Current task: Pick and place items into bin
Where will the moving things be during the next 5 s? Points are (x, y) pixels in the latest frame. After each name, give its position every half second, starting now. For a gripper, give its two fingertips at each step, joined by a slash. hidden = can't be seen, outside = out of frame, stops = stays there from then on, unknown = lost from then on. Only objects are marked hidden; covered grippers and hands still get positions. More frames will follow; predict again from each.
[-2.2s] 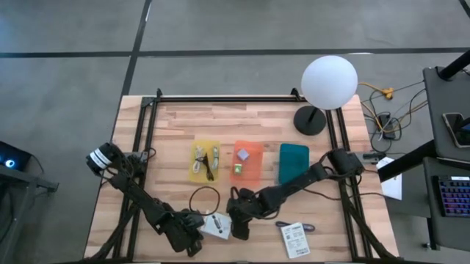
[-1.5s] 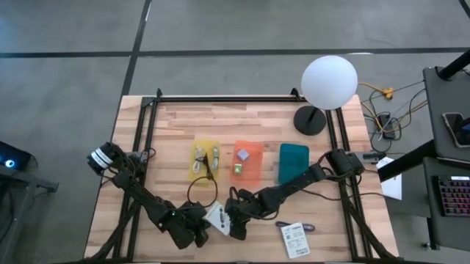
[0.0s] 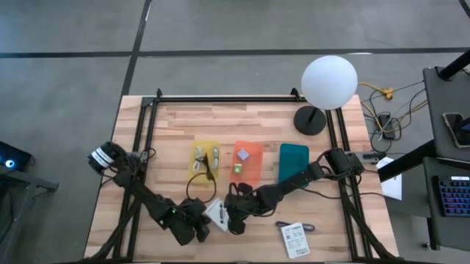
hard drive with white label: (219, 215) (222, 216) (224, 220) (226, 226) (228, 226) (229, 225) (230, 224) (232, 224) (235, 230) (237, 234) (238, 234)
robot's left gripper: (210, 221)/(211, 221) (216, 219)/(216, 220) (226, 215)/(226, 215) (220, 222)/(220, 223) (216, 233)/(216, 233) (220, 246)/(220, 246) (222, 237)/(222, 238) (229, 232)/(229, 232) (234, 222)/(234, 222) (231, 221)/(231, 221) (227, 227)/(227, 227)
robot's right gripper: (231, 212)/(231, 209) (232, 214)/(233, 211) (232, 221)/(232, 218) (233, 219)/(234, 216) (229, 213)/(229, 212) (230, 210)/(230, 210) (232, 213)/(232, 213) (234, 213)/(234, 213) (234, 216)/(234, 215) (237, 208)/(237, 208) (257, 227)/(257, 226)

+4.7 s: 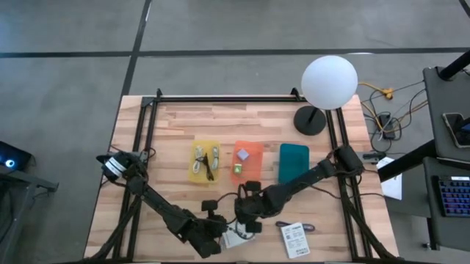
hard drive with white label: (238, 234) (238, 234) (238, 234) (236, 232) (232, 231) (231, 229) (231, 229) (231, 229) (227, 226) stops
robot's left gripper: (228, 225)/(228, 226) (226, 231)/(226, 231) (230, 224)/(230, 225) (229, 224)/(229, 224) (222, 225)/(222, 225) (222, 220)/(222, 221) (223, 223)/(223, 223) (221, 224)/(221, 224) (216, 220)/(216, 221) stops
robot's right gripper: (246, 210)/(246, 209) (262, 238)/(262, 238) (256, 248)/(256, 247) (250, 240)/(250, 239) (244, 229)/(244, 229) (244, 229)/(244, 229) (244, 229)/(244, 228) (244, 229)/(244, 229) (243, 228)/(243, 228) (240, 224)/(240, 224) (232, 219)/(233, 218)

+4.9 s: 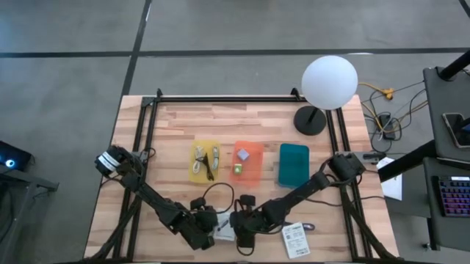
robot's left gripper: (217, 223)/(217, 223) (221, 222)/(221, 223) (221, 223)/(221, 223) (228, 222)/(228, 223) stops
robot's right gripper: (234, 219)/(234, 218) (223, 219)/(223, 218) (241, 211)/(241, 211) (253, 222)/(253, 222) (250, 224)/(250, 224) (245, 226)/(245, 225) (239, 225)/(239, 225) (234, 225)/(234, 225) (230, 215)/(230, 215) (233, 216)/(233, 216) (234, 221)/(234, 219)

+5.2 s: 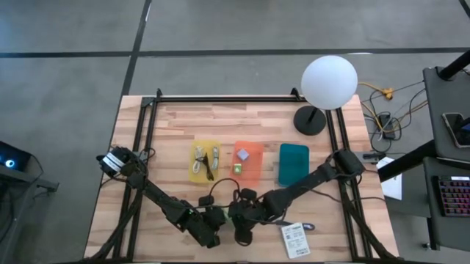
hard drive with white label: (225, 221) (225, 221) (225, 220) (225, 219) (225, 216) (226, 210) (252, 188) (267, 179) (283, 171) (289, 168) (288, 168)
robot's left gripper: (225, 223)/(225, 223) (223, 221)/(223, 221) (224, 222)/(224, 222) (225, 221)/(225, 221) (225, 221)/(225, 221) (220, 217)/(220, 217) (203, 199)/(203, 199) (194, 186)/(194, 186) stops
robot's right gripper: (234, 222)/(235, 215) (236, 227)/(236, 216) (237, 230)/(237, 219) (233, 229)/(235, 219) (229, 228)/(232, 219) (235, 217)/(237, 213) (253, 197)/(255, 196) (289, 173)/(291, 173) (285, 168)/(287, 168) (295, 165)/(303, 165) (302, 203)/(306, 200)

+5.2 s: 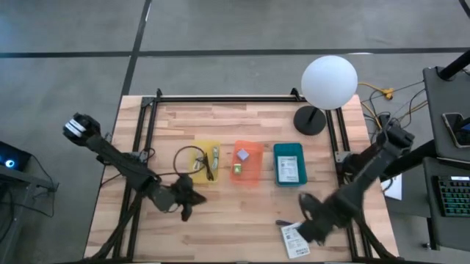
hard drive with white label: (295, 241) (295, 241) (295, 241) (293, 243) (291, 246) (290, 246) (284, 244) (274, 241) (266, 237) stops
robot's left gripper: (206, 200)/(206, 200) (245, 222)/(245, 222) (261, 219)/(261, 220) (269, 232)/(269, 232) (272, 237)/(272, 238) (271, 247)/(271, 247) (270, 248)/(270, 248) (269, 247)/(269, 248) (247, 234)/(248, 235) (247, 249)/(247, 250) (250, 231)/(250, 232)
robot's right gripper: (310, 228)/(315, 222) (315, 242)/(322, 235) (305, 240)/(310, 234) (297, 237)/(302, 231) (288, 240)/(293, 233) (293, 239)/(297, 230) (311, 257)/(313, 250) (304, 255)/(304, 252) (278, 239)/(279, 237) (280, 237)/(280, 234) (271, 235)/(271, 232)

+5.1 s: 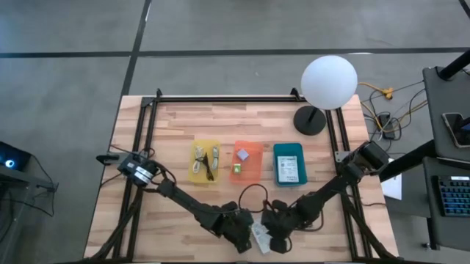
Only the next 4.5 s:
hard drive with white label: (264, 235) (264, 235) (257, 234) (247, 230) (241, 227) (239, 227) (239, 228) (237, 228) stops
robot's left gripper: (248, 227)/(249, 227) (252, 235)/(252, 235) (245, 236)/(245, 236) (240, 228)/(240, 228) (234, 225)/(234, 225) (231, 228)/(231, 228) (228, 229)/(228, 229) (226, 229)/(226, 229) (230, 231)/(230, 231) (233, 227)/(233, 228)
robot's right gripper: (267, 233)/(267, 231) (281, 236)/(281, 233) (268, 240)/(268, 237) (253, 233)/(253, 231) (251, 232)/(251, 230) (256, 228)/(256, 225) (250, 225)/(251, 223) (245, 235)/(245, 233) (238, 229)/(239, 227) (239, 229)/(239, 227)

